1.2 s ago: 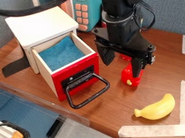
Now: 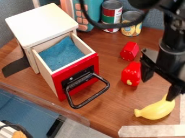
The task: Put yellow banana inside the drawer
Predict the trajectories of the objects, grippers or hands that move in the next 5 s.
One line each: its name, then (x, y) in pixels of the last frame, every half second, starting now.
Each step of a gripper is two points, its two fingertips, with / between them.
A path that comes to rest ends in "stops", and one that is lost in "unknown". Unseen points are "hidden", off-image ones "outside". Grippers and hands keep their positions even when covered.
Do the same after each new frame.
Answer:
yellow banana: (157, 109) (157, 109) (157, 109) (151, 107) (136, 89) (119, 68) (103, 54) (90, 53) (77, 52) (67, 54) (67, 56)
black robot gripper: (144, 82)/(169, 101) (145, 90)/(168, 109) (147, 99)/(168, 118) (142, 106)/(158, 119) (127, 90)/(144, 101) (109, 70)/(129, 78) (94, 57)/(115, 63) (82, 56)/(101, 61) (69, 55)/(87, 59) (58, 55)/(76, 58) (56, 51)/(79, 56)

